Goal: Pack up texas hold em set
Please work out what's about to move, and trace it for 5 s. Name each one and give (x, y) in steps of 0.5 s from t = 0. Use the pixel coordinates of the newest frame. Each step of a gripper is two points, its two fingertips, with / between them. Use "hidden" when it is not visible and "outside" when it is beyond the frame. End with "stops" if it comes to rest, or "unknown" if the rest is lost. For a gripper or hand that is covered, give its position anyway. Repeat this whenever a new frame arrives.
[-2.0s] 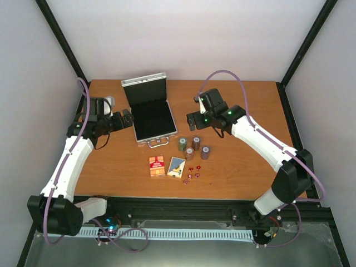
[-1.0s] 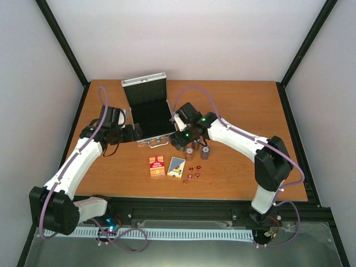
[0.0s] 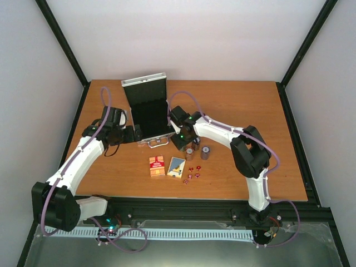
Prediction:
green chip stack: (182, 145) (182, 144) (173, 123) hidden hidden (165, 112) stops
dark brown chip stack: (196, 144) (196, 144) (196, 144) (196, 144) (196, 144) (196, 144) (196, 144) (196, 144) (196, 144) (188, 131) (172, 118)
robot's right gripper: (176, 145)/(186, 138) (178, 142)/(185, 138) (169, 118)/(176, 114) (165, 101)/(172, 100) (163, 100)/(169, 100) (160, 102)/(173, 101) (170, 101)/(186, 99) (190, 140)/(206, 135) (192, 142)/(199, 140) (185, 128)/(192, 126) (168, 114)/(175, 113)

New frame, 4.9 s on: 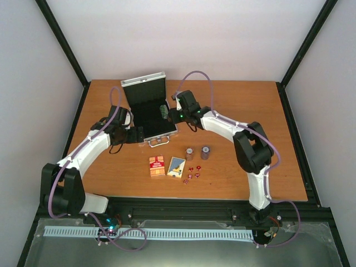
orange chip stack: (189, 154) (189, 154) (189, 154) (189, 154) (189, 154) (189, 154) (188, 153) (173, 141) (146, 120) (139, 116) (136, 117)
robot's left gripper: (125, 138)/(144, 136) (126, 140)/(144, 138) (126, 142)/(145, 140) (128, 142)/(146, 140) (128, 140)/(146, 138) (126, 131)/(145, 128) (122, 132)/(142, 129) (117, 133)/(137, 129) (106, 135)/(125, 128) (106, 137)/(125, 130) (106, 138)/(126, 131)
robot's right gripper: (169, 114)/(176, 113) (166, 114)/(172, 112) (166, 113)/(172, 112) (161, 120)/(173, 118) (165, 118)/(183, 114) (179, 155)/(193, 147) (183, 157)/(193, 151) (175, 136)/(181, 132) (141, 116)/(147, 114) (135, 112)/(142, 110) (132, 115)/(141, 113)

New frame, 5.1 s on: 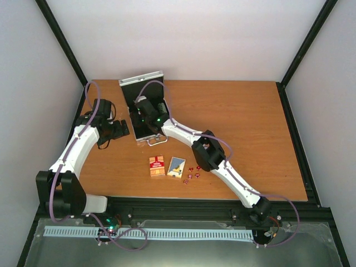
purple chip stack: (205, 153) hidden (205, 153) (205, 153) (205, 153) (200, 148) (169, 120) (147, 125) (141, 126) (137, 128) (137, 129)
robot's right gripper: (130, 116)/(142, 113) (132, 114)/(149, 107) (182, 136)/(200, 129) (198, 150)/(214, 144) (199, 152)/(209, 149) (198, 146)/(206, 144) (164, 119)/(171, 118) (141, 121)/(147, 120) (139, 122)/(145, 121) (134, 126)/(141, 125) (130, 133)/(142, 128)

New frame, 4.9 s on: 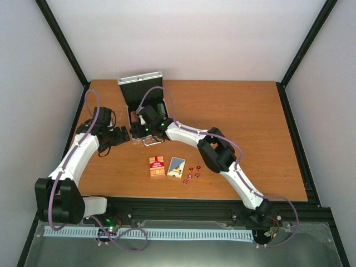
robot's left gripper: (108, 145)/(127, 137) (108, 146)/(127, 138) (108, 148)/(127, 140) (107, 148)/(126, 140) (108, 148)/(127, 140) (108, 149)/(127, 141) (108, 149)/(127, 141) (109, 149)/(128, 141) (111, 142)/(130, 135) (110, 140)/(129, 132) (130, 159)/(148, 154)
robot's right gripper: (130, 132)/(142, 128) (135, 126)/(146, 122) (147, 125)/(159, 119) (141, 134)/(152, 127) (147, 137)/(158, 129) (136, 137)/(146, 129) (137, 132)/(147, 126) (140, 131)/(152, 124) (157, 131)/(174, 121) (163, 159)/(181, 149) (182, 123)/(203, 121)

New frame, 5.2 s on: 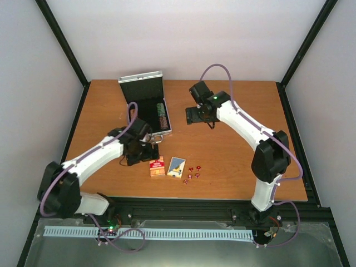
red card box: (157, 166) (157, 166) (157, 166) (157, 166) (157, 160) (159, 125) (148, 104) (149, 112) (148, 116) (148, 114) (147, 112)
robot's left gripper: (140, 161)/(160, 157) (151, 162)/(171, 160) (148, 162)/(168, 161) (148, 167)/(166, 165) (149, 166)/(163, 164) (152, 114)/(165, 121) (143, 96)/(151, 106) (146, 107)/(152, 118) (147, 105)/(151, 116) (145, 99)/(150, 116) (144, 93)/(151, 110)
robot's right gripper: (190, 119)/(211, 117) (196, 132)/(216, 131) (198, 136)/(217, 135) (197, 138)/(216, 137) (199, 142)/(217, 141) (198, 139)/(217, 138) (197, 134)/(215, 134) (195, 132)/(213, 132) (194, 132)/(212, 132) (193, 134)/(212, 135) (194, 135)/(212, 136)

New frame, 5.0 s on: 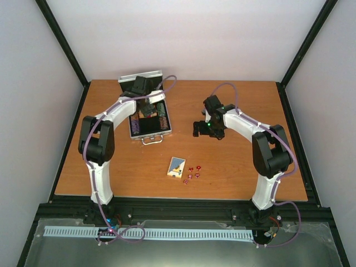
robot's left gripper: (144, 92)/(152, 109) (140, 87)/(157, 95) (136, 112)/(154, 113) (138, 93)/(157, 94) (141, 84)/(160, 86) (142, 79)/(160, 82) (148, 83)/(164, 88) (147, 87)/(162, 93) (140, 88)/(156, 95) (136, 96)/(152, 103) (120, 117)/(140, 119)
robot's right gripper: (194, 135)/(212, 136) (195, 136)/(213, 137) (196, 141)/(214, 141) (196, 140)/(214, 140) (197, 141)/(215, 140) (197, 143)/(215, 142) (197, 144)/(215, 143) (193, 136)/(210, 136) (175, 109)/(190, 110) (168, 104)/(182, 105) (159, 115)/(168, 115)

